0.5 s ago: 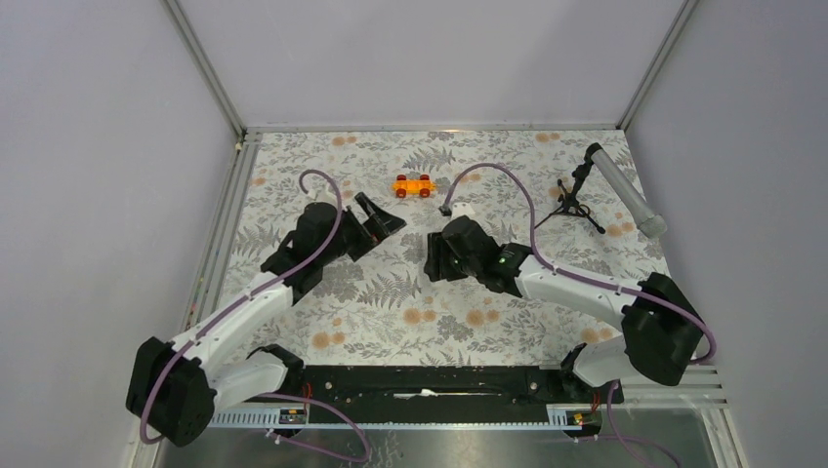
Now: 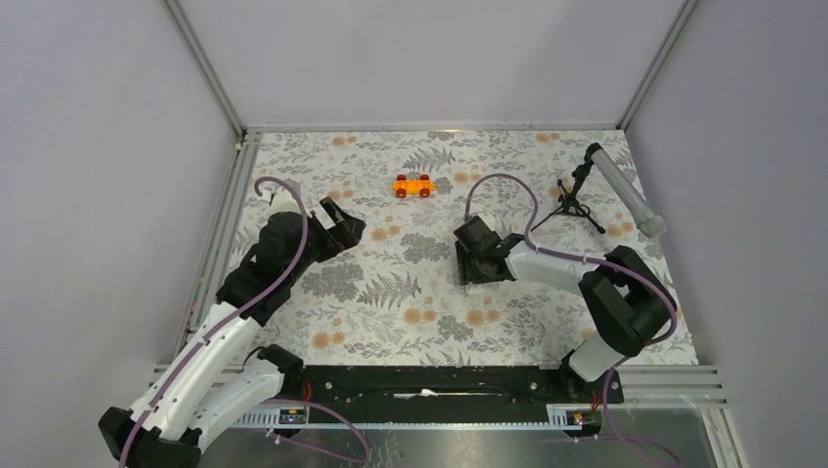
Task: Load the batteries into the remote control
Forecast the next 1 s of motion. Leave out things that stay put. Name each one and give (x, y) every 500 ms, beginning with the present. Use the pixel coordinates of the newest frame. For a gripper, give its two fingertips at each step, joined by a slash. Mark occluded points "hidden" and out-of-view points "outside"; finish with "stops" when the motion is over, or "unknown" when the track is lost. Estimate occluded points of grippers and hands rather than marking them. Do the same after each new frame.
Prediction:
robot's left gripper: (331, 237)/(362, 222) (313, 236)/(350, 228) (270, 237)/(309, 231)
robot's right gripper: (465, 279)/(485, 277) (463, 277)/(493, 272) (521, 214)/(562, 216)

